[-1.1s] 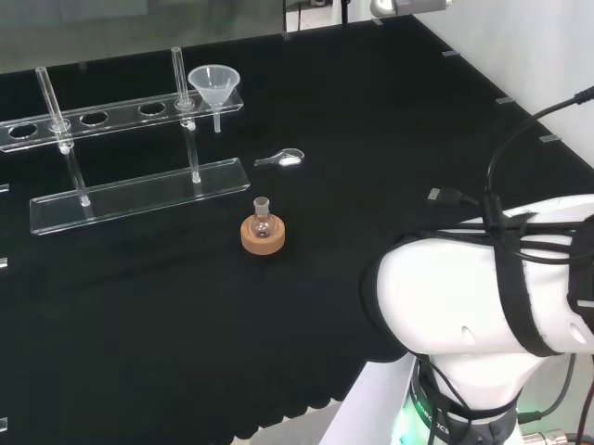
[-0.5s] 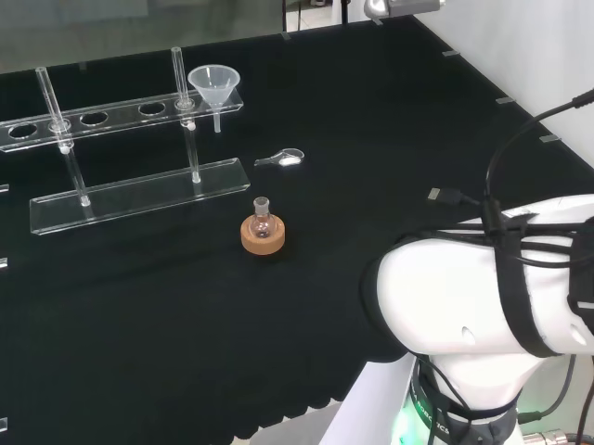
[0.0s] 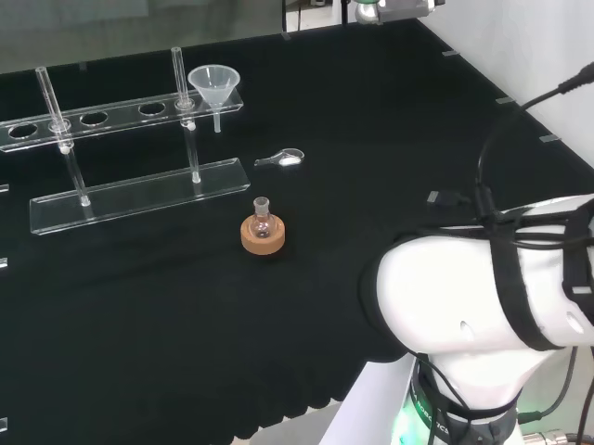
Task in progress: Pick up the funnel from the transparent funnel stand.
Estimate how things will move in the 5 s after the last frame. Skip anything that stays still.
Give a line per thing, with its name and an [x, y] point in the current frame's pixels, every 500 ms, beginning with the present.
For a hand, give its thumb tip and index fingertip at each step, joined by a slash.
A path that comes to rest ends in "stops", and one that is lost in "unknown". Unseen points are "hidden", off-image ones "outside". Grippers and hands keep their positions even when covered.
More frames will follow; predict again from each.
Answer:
robot hand: outside outside outside [239, 28]/[254, 1] [215, 49]/[232, 7] [205, 67]/[218, 22] [194, 84]/[204, 38] [199, 92]/[203, 44] [204, 100]/[202, 51] [205, 101]/[204, 55] [204, 102]/[207, 59]

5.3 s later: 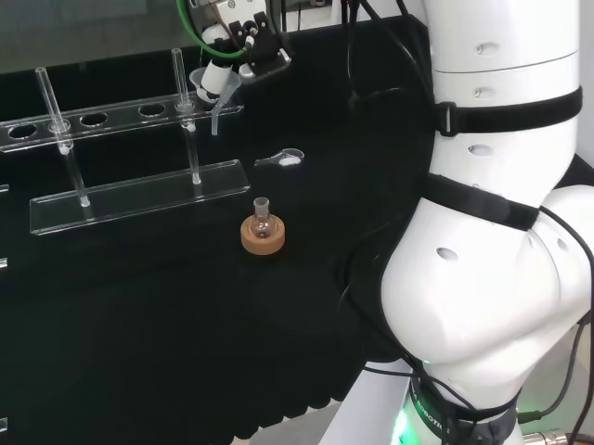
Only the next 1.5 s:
translucent plastic funnel: [215, 91] [214, 81] [214, 49] [217, 24]
robot hand: [204, 102]/[208, 61] [202, 96]/[210, 55] [202, 73]/[211, 30] [206, 48]/[215, 7]

